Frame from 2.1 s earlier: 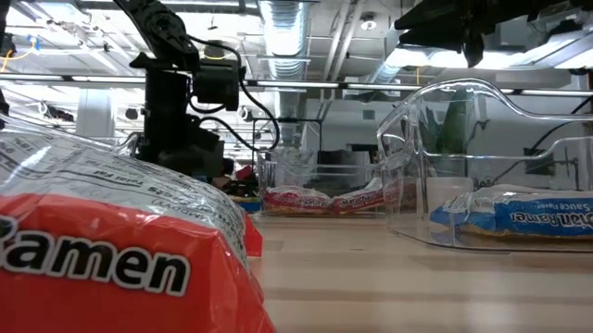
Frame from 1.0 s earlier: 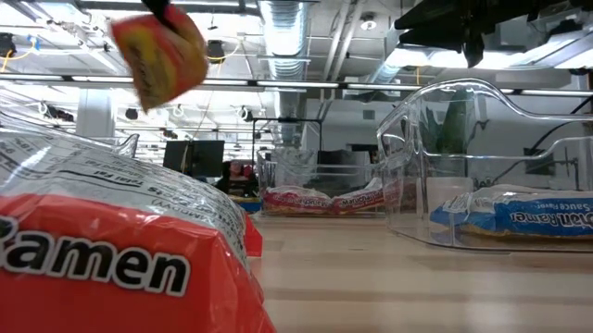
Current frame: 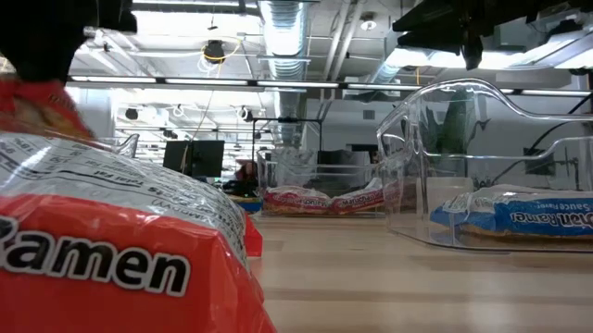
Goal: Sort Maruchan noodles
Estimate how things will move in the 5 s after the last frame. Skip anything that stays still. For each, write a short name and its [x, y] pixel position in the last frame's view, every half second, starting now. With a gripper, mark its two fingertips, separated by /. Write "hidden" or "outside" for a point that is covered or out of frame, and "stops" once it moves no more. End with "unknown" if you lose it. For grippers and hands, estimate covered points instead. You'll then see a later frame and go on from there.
orange ramen packet: [30, 125] [14, 162] hidden hidden hidden hidden hidden hidden hidden hidden hidden
blue ramen packet: [230, 203] [230, 203] [230, 203] [230, 203] [230, 203] [230, 203] [230, 203] [230, 203] [230, 203] [227, 195] [214, 151]
robot's left gripper: [47, 99]/[47, 99] [46, 138]/[41, 139] [22, 131]/outside [93, 82]/[67, 86] [209, 5]/outside [240, 79]/[245, 69] [236, 137]/[242, 135] [220, 176]/[227, 181] [209, 196]/[216, 204] [201, 197]/[203, 201] [202, 141]/[202, 141]

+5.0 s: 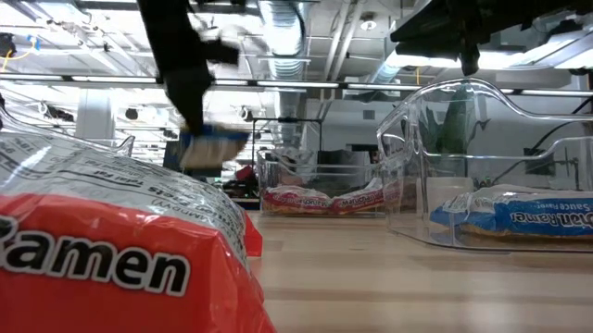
blue ramen packet: [213, 148] [289, 40] [402, 20] [458, 38] [467, 45] [493, 171] [497, 191] stops
robot's left gripper: [202, 132]/[202, 132] [270, 14]/[270, 14] outside [410, 25]/[410, 25] [417, 25]/[416, 25] [401, 24]/[399, 22] outside outside stops
robot's right gripper: [393, 39]/[397, 51] [400, 2]/[402, 18] outside outside outside outside outside stops

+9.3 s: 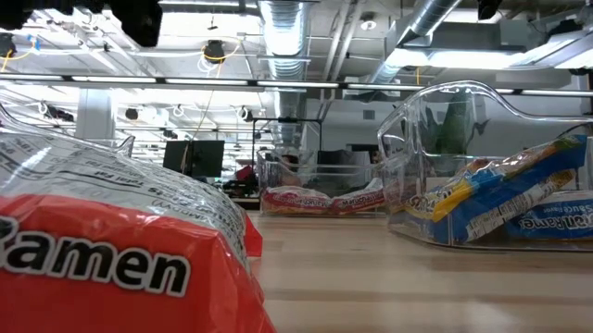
orange chicken ramen packet: [107, 245] [107, 245] [107, 245] [107, 245] [109, 246] [112, 246] [114, 238] [113, 190] [112, 193] [111, 209] [111, 209]
robot's left gripper: outside outside [77, 119]/outside [97, 164]/[27, 159] [85, 145]/outside [82, 170]/outside [72, 188]/[18, 189] [118, 91]/[118, 91] outside [198, 70]/[186, 68] [181, 180]/[139, 194]

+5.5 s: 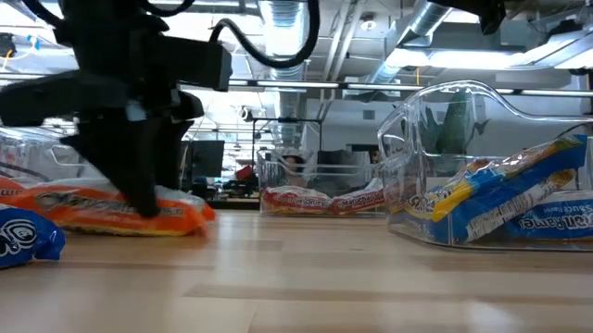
orange chicken ramen packet: [107, 208] [162, 161] [154, 37] [92, 22] [72, 24] [74, 23] [77, 16] [102, 32] [112, 40] [118, 44] [124, 47]
robot's left gripper: [159, 205]/[139, 219] [199, 157]/[199, 157] [187, 26]/[187, 26] outside [105, 2]/[105, 2] outside outside outside [142, 24]/[142, 24] [141, 19]/[141, 19] [146, 5]/[146, 5]

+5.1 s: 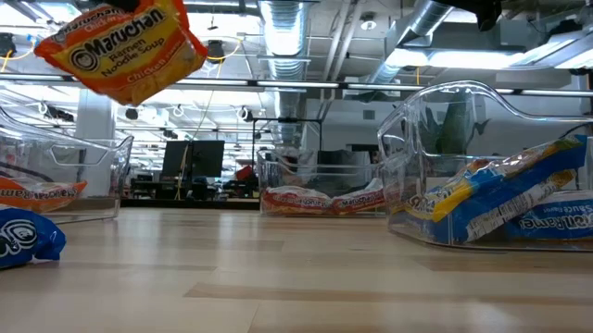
orange chicken ramen packet: [125, 48] [73, 69] [27, 120] [12, 160] [14, 173] stops
robot's left gripper: [145, 8]/[145, 8] [75, 9]/[75, 9] outside outside outside outside outside outside outside outside outside

